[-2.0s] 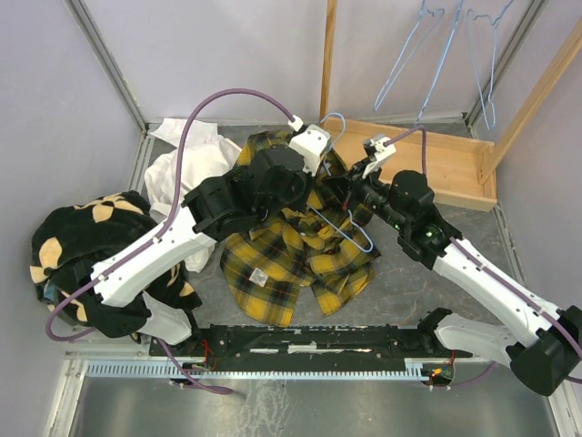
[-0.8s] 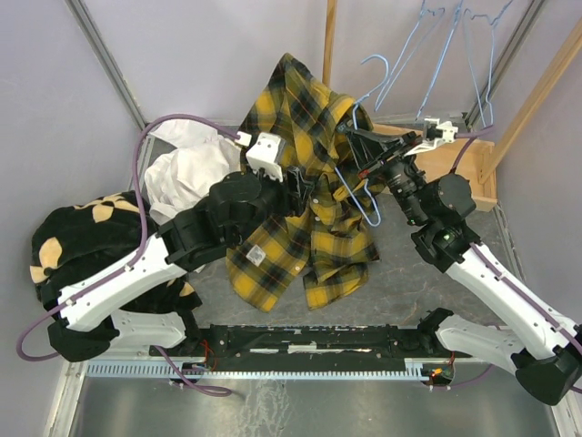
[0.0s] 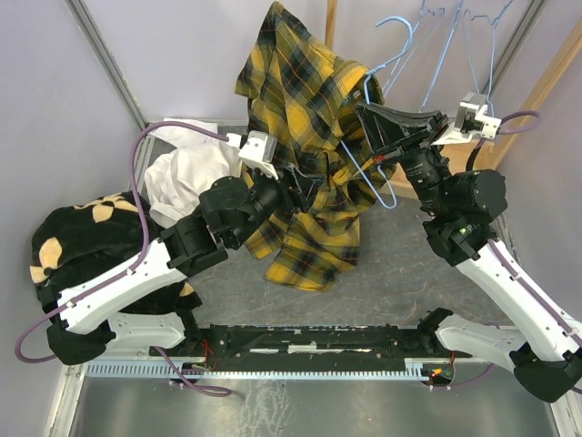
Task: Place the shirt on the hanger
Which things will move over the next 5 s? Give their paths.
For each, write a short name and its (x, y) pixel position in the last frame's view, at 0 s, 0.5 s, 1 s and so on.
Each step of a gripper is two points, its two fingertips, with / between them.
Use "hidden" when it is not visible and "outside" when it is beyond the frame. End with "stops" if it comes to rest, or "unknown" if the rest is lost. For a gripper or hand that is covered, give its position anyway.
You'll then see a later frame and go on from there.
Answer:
yellow plaid shirt: (307, 153) (304, 175) (308, 216) (310, 228) (310, 230) (307, 231) (307, 232) (302, 234) stops
blue wire hanger: (344, 104) (332, 138) (347, 208) (347, 240) (342, 257) (343, 256) (342, 248) (325, 231) (307, 214) (300, 205) (297, 200)
robot's left gripper: (302, 170)/(323, 176) (265, 168)/(292, 187) (262, 160)/(282, 194) (294, 204)/(301, 239) (301, 230)/(302, 256) (313, 245)/(313, 257) (313, 251)/(313, 251) (299, 238)/(299, 238) (287, 225)/(287, 225) (280, 211)/(280, 211) (279, 205)/(279, 205)
robot's right gripper: (358, 101)/(358, 101) (348, 144)/(348, 144) (360, 213)/(360, 213) (354, 251)/(354, 251) (348, 261)/(348, 261) (347, 261)/(347, 261) (350, 251)/(350, 245) (383, 228)/(395, 218) (390, 237)/(405, 235) (352, 233)/(364, 233) (321, 246)/(331, 245)

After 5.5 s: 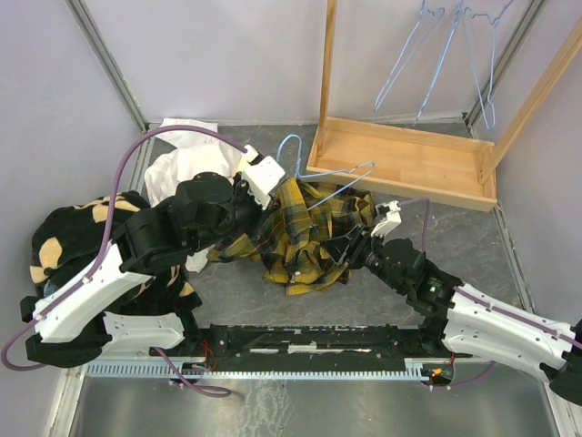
yellow plaid shirt: (296, 234) (295, 233) (293, 232) (295, 230) (301, 225) (306, 222) (311, 219) (309, 207) (302, 193) (292, 216) (281, 227)
blue wire hanger: (295, 195) (292, 192) (291, 196) (294, 197) (299, 194) (306, 191) (306, 186) (300, 163) (293, 136) (284, 168) (275, 183)
robot's left gripper: (279, 203)/(279, 203) (274, 203)/(274, 203) (269, 209)/(269, 209) (270, 211)/(270, 211) (271, 211)/(271, 211) (277, 210)/(277, 210) (282, 210)/(282, 210) (274, 187)/(274, 187) (264, 147)/(264, 147) (264, 169)/(264, 169) (248, 184)/(248, 184)
robot's right gripper: (321, 242)/(332, 243) (331, 232)/(331, 232) (352, 198)/(352, 198) (366, 183)/(366, 183) (377, 161)/(377, 161) (394, 156)/(394, 156) (401, 145)/(401, 145) (354, 145)/(354, 145) (346, 136)/(346, 136) (305, 222)/(305, 222) (339, 208)/(352, 193)

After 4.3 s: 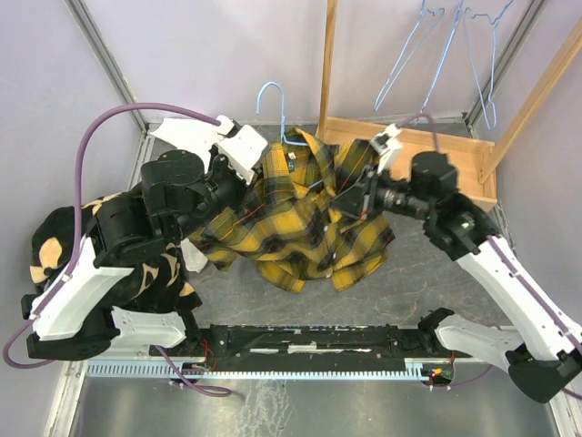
yellow plaid shirt: (296, 213) (284, 224) (273, 234) (271, 245) (271, 245) (280, 239) (275, 250) (290, 267) (294, 271) stops
blue wire hanger: (287, 164) (278, 178) (268, 193) (268, 198) (262, 197) (264, 181) (262, 202) (297, 222) (305, 230) (311, 238) (309, 237)
robot's left gripper: (263, 168)/(263, 168) (261, 174)/(261, 174) (239, 199)/(239, 199) (240, 202)/(240, 202) (230, 203)/(230, 203) (236, 187)/(236, 187) (235, 204)/(235, 204) (275, 225)/(275, 225) (286, 238)/(286, 238) stops
robot's right gripper: (329, 204)/(329, 204) (311, 213)/(318, 206) (389, 208)/(411, 183) (377, 209)/(400, 177) (386, 186)/(386, 186) (411, 179)/(411, 179) (388, 210)/(406, 182) (366, 246)/(373, 212) (347, 255)/(347, 238) (347, 256)/(347, 255) (358, 269)/(359, 242)

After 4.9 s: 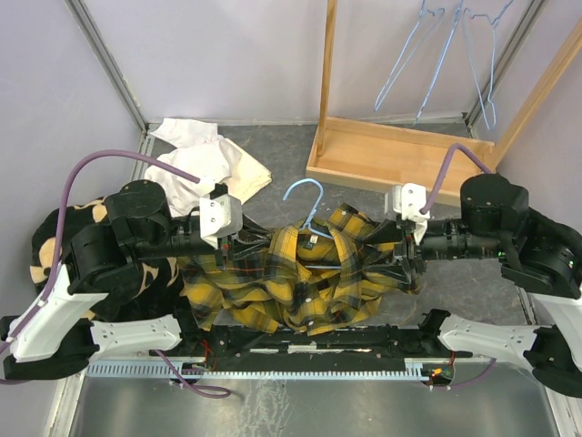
yellow plaid shirt: (296, 273) (298, 273) (300, 272) (308, 271) (324, 265) (374, 216) (384, 226) (369, 262) (374, 258) (375, 253) (375, 253)
blue wire hanger: (309, 238) (310, 237) (312, 236) (321, 230) (346, 219) (417, 159) (409, 172) (381, 224) (418, 230) (425, 226) (431, 210)
robot's left gripper: (282, 240)/(282, 240) (283, 240)/(283, 240) (284, 240)/(284, 240) (275, 228)/(278, 247) (246, 218)/(254, 235) (239, 196)/(263, 224) (240, 193)/(265, 220) (270, 202)/(291, 229) (285, 205)/(304, 231) (297, 211)/(314, 237) (296, 210)/(313, 237)
robot's right gripper: (358, 267)/(359, 243) (346, 262)/(348, 240) (342, 253)/(343, 249) (343, 247)/(343, 247) (381, 240)/(381, 240) (455, 185)/(455, 185) (434, 187)/(434, 187) (381, 267)/(381, 267) (422, 254)/(422, 254) (429, 250)/(429, 250) (421, 231)/(421, 231)

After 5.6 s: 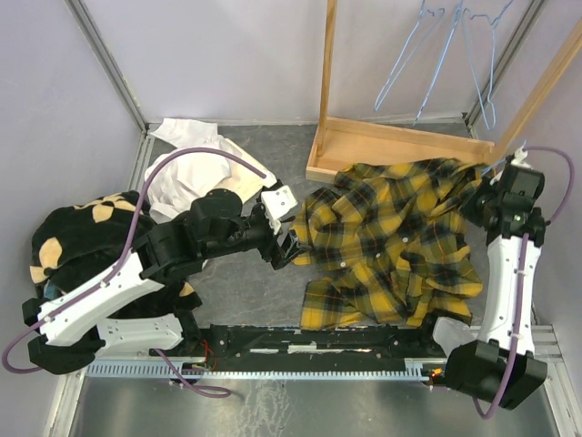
yellow plaid shirt: (391, 244) (418, 210) (414, 190) (408, 196) (420, 191) (440, 184) (472, 165) (475, 149) (463, 139) (454, 145) (456, 146)
blue wire hanger: (473, 187) (486, 115) (460, 78) (428, 82) (488, 91) (533, 91) (555, 61) (547, 37) (534, 32) (524, 48) (520, 54)
blue wire hanger: (409, 55) (409, 55) (409, 55) (378, 44) (399, 52) stops
blue wire hanger: (441, 62) (441, 62) (434, 57) (383, 45) (405, 54) (403, 55) (399, 54) (402, 52) stops
blue wire hanger: (486, 62) (486, 62) (442, 57) (389, 48) (414, 54) (412, 55) (410, 54) (413, 52) stops
robot's left gripper: (296, 219)/(310, 247) (285, 228)/(298, 255) (284, 227)/(298, 254) (282, 226)/(296, 252) (284, 227)/(299, 252) (286, 229)/(302, 253) (289, 228)/(305, 252) (287, 228)/(302, 252) (288, 229)/(303, 252) (289, 230)/(305, 252) (292, 232)/(307, 254)
robot's right gripper: (461, 207)/(461, 207) (486, 149)/(486, 149) (460, 108)/(460, 108) (428, 115)/(428, 115) (483, 143)/(483, 143) (521, 147)/(521, 147) (557, 102)/(557, 102) (523, 62)/(523, 62) (555, 29)/(555, 29) (507, 87)/(507, 87) (503, 83)/(503, 83)

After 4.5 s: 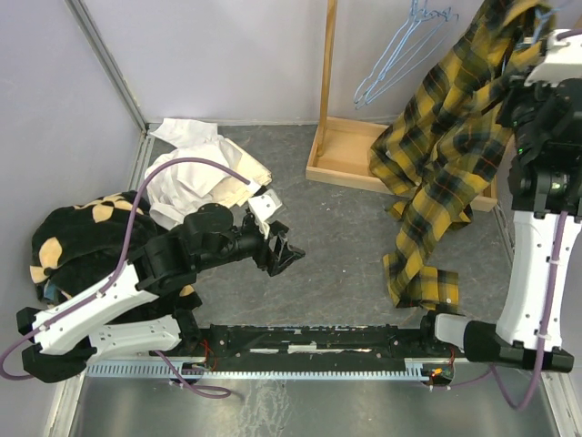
yellow plaid shirt: (453, 146) (456, 146) (459, 155) (457, 155) (457, 155) (455, 156) stops
blue wire hanger: (523, 50) (520, 55) (530, 74) (517, 53) (515, 45) (513, 46) (509, 54) stops
robot's left gripper: (289, 230)/(305, 252) (292, 233)/(307, 254) (295, 236)/(310, 258) (297, 238)/(311, 259) (295, 237)/(310, 258) (296, 237)/(310, 258) (299, 238)/(314, 259) (314, 238)/(330, 257) (302, 229)/(325, 243) (266, 223)/(290, 227) (253, 213)/(281, 216)
robot's right gripper: (510, 87)/(510, 87) (503, 85)/(503, 85) (503, 129)/(503, 129) (500, 88)/(500, 88) (499, 76)/(499, 76) (496, 72)/(496, 72) (473, 98)/(495, 103) (490, 120)/(530, 136) (411, 204)/(450, 195) (403, 239)/(439, 237) (379, 256)/(409, 262)

